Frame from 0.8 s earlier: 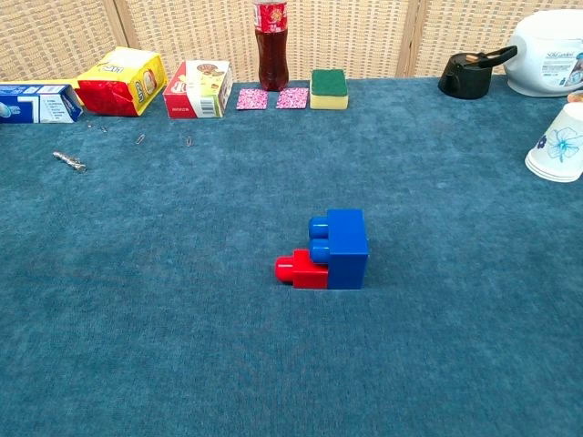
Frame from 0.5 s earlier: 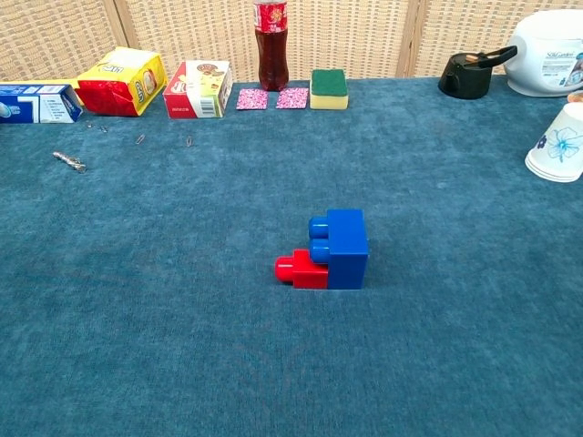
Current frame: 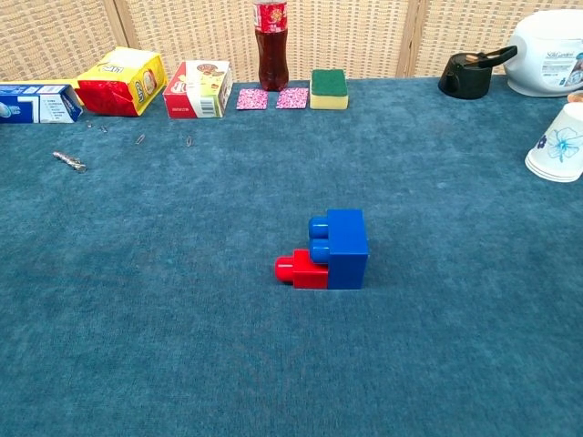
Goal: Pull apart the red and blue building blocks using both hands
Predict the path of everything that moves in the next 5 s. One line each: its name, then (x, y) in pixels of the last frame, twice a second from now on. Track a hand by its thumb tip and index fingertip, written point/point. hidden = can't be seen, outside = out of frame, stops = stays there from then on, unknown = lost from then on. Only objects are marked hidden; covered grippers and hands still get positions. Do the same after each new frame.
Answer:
red building block: (303, 269) (303, 269) (303, 269) (303, 269) (302, 267) (301, 266) (299, 262) (300, 242) (312, 187) (285, 135) (280, 102)
blue building block: (341, 248) (341, 248) (341, 248) (341, 248) (338, 245) (337, 244) (337, 242) (342, 227) (365, 177) (344, 137) (338, 109)
left robot hand: outside outside outside outside outside outside outside outside (0, 137)/(20, 73) (136, 115)/(172, 51) (199, 119)/(235, 57)
right robot hand: outside (581, 182)/(556, 100) (478, 209)/(433, 111) (387, 232)/(331, 122) (359, 248)/(310, 146) (341, 259)/(298, 171) (338, 261)/(303, 192) (341, 247)/(312, 189) (367, 186)/(333, 134) (350, 128)/(317, 91) (345, 96)/(324, 65)

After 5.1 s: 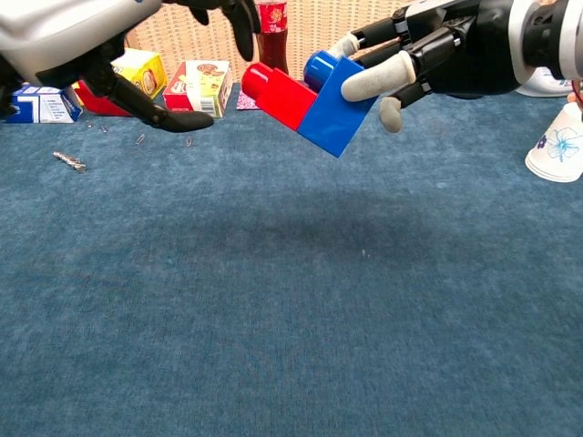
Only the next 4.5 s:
red building block: (279, 96) (274, 86) (271, 107) (244, 109) (137, 132) (83, 172) (86, 202) (117, 224) (81, 239) (81, 239)
blue building block: (337, 104) (332, 95) (342, 107) (346, 116) (364, 147) (385, 179) (411, 208) (417, 217) stops
left robot hand: (211, 120)/(248, 58) (257, 119)/(294, 57) (260, 127)/(280, 83) (232, 128)/(253, 84) (117, 152)/(148, 108) (68, 189)/(92, 152) (74, 215)/(95, 185) (67, 213)/(127, 138) (2, 177)/(55, 85) outside
right robot hand: (343, 90)/(325, 60) (342, 81)/(322, 49) (347, 87)/(329, 63) (355, 97)/(336, 73) (370, 137)/(347, 108) (388, 182)/(365, 145) (411, 198)/(375, 141) (449, 143)/(413, 76) (508, 93)/(492, 40) outside

